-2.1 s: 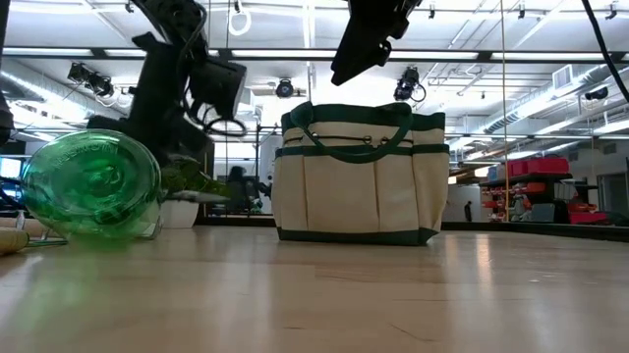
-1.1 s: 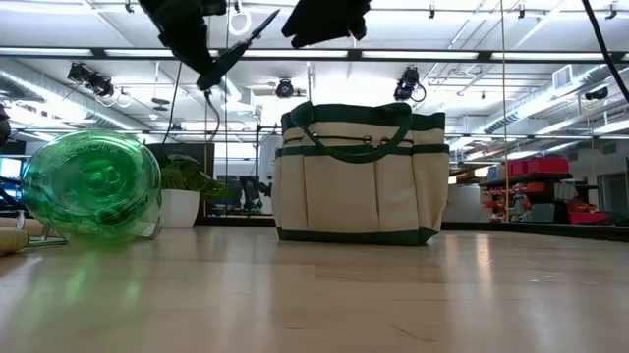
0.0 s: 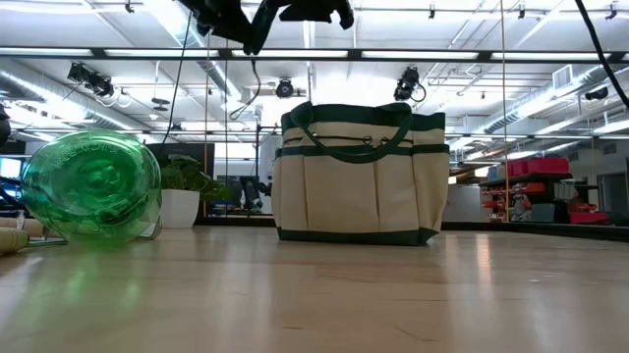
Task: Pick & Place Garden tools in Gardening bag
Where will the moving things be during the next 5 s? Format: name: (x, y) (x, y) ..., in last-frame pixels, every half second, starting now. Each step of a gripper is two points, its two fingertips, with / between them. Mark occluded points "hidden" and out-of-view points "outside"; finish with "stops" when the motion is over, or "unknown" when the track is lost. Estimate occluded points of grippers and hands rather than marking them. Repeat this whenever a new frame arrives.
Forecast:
pruning shears: (263, 15) (266, 8) (270, 6) (274, 11) (277, 16) (288, 20) (313, 21) (341, 24) (355, 40) (361, 61) (365, 78)
robot's left gripper: (259, 43)/(261, 42) (268, 28)/(270, 27) (268, 28)/(270, 26) (267, 30)/(269, 28) (258, 43)/(261, 42) (245, 57)/(247, 58) (244, 59)/(246, 59) stops
robot's right gripper: (270, 5)/(283, 17) outside/(281, 7) (269, 1)/(272, 4) (267, 2)/(271, 5) (269, 12)/(273, 15) (281, 37)/(284, 39) (307, 26)/(309, 30) (335, 15)/(337, 19) (359, 43)/(361, 47) (356, 76)/(359, 79) (369, 106)/(371, 109)

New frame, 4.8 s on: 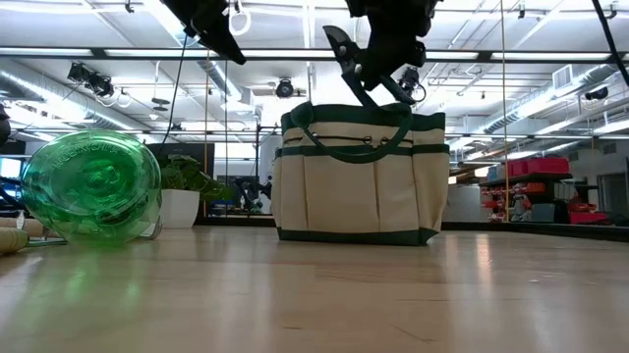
pruning shears: (365, 72) (365, 91) (370, 103) (377, 111) (376, 107) (374, 115) hidden hidden hidden hidden hidden
robot's left gripper: (242, 61)/(244, 62) (242, 61)/(244, 62) (242, 61)/(244, 62) (242, 61)/(244, 62) (242, 61)/(244, 62) (242, 61)/(244, 62) (238, 65)/(240, 66) (217, 84)/(217, 84) (188, 98)/(187, 96) (152, 108)/(150, 106) (91, 142)/(88, 138)
robot's right gripper: (363, 83)/(365, 87) (376, 127)/(378, 130) (365, 107)/(367, 110) (380, 129)/(382, 131) (381, 122)/(382, 126) (383, 121)/(386, 130) (381, 121)/(384, 133) (375, 112)/(377, 121) (360, 80)/(362, 90) (349, 47)/(350, 58) (347, 49)/(348, 59)

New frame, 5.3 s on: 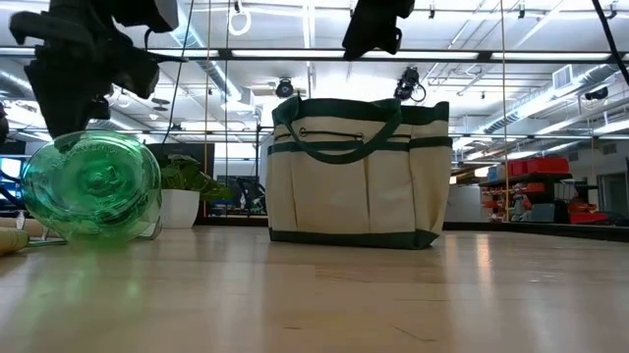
green spray bottle: (91, 187) (91, 187) (91, 187) (85, 187) (85, 187) (94, 188) (96, 188) (97, 187) (97, 187) (102, 188) (121, 188)
robot's left gripper: (68, 154)/(63, 149) (35, 174)/(28, 169) (27, 199)/(20, 196) (19, 231)/(11, 232) (31, 234)/(24, 236) (45, 234)/(40, 235) (42, 227)/(39, 228) (55, 211)/(53, 211) (63, 212)/(53, 213) (63, 233)/(49, 238) (59, 241)/(50, 246)
robot's right gripper: (345, 48)/(346, 57) (332, 38)/(334, 49) (325, 32)/(328, 43) (322, 24)/(325, 36) (322, 16)/(324, 29) (321, 15)/(323, 28) (321, 15)/(323, 28) (320, 15)/(323, 27) (320, 13)/(322, 26) (318, 6)/(320, 19) (315, 3)/(317, 17)

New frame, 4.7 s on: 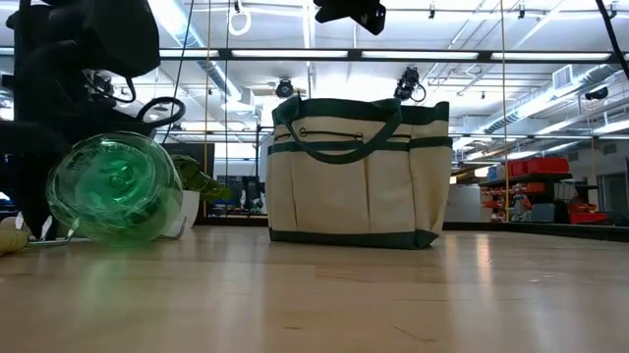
green spray bottle: (115, 188) (125, 188) (129, 188) (153, 185) (167, 186) (161, 188) stops
wooden-handled hand rake: (100, 227) (100, 227) (111, 188) (123, 134) (151, 85) (200, 29) hidden hidden hidden hidden hidden
robot's left gripper: (52, 248)/(37, 256) (56, 242)/(49, 245) (63, 197)/(57, 200) (91, 126)/(85, 129) (121, 99)/(118, 101) (183, 42)/(183, 43) outside outside outside outside outside
robot's right gripper: (316, 5)/(318, 18) (315, 3)/(317, 17) (315, 3)/(317, 17) (315, 1)/(317, 15) outside/(317, 12) outside/(315, 9) outside outside outside outside outside

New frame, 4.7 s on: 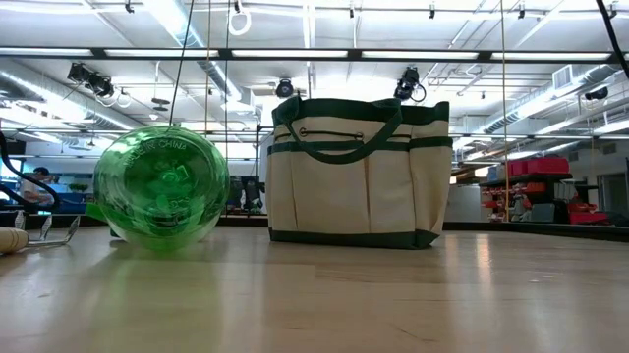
wooden-handled hand rake: hidden hidden hidden hidden (287, 0) (318, 6) (356, 18) (383, 63) (403, 104) (401, 112) (393, 115)
robot's right gripper: outside outside outside outside outside outside (349, 33)/(351, 38) (368, 64)/(370, 69) (387, 102)/(388, 106) (380, 107)/(382, 112) (378, 105)/(381, 112)

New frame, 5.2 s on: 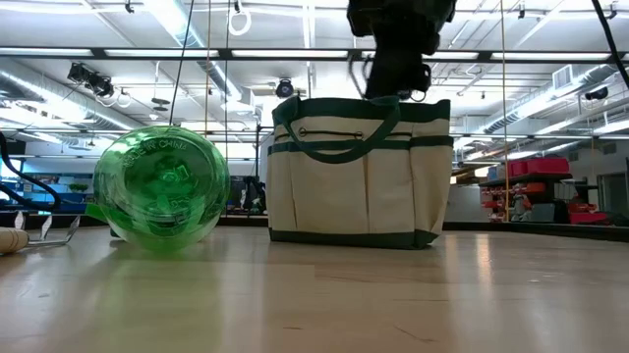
robot's left gripper: outside outside outside outside (175, 17)/(173, 14) (158, 88)/(153, 87) (163, 133)/(156, 135) (176, 167)/(162, 173) (165, 185)/(145, 190) (194, 210)/(151, 226) (189, 231)/(138, 246)
robot's right gripper: (366, 99)/(369, 106) (355, 94)/(359, 101) (342, 76)/(346, 87) (336, 31)/(337, 46) (336, 2)/(337, 20) outside/(336, 14) (332, 39)/(333, 54) (321, 28)/(323, 44) (318, 22)/(319, 39) stops

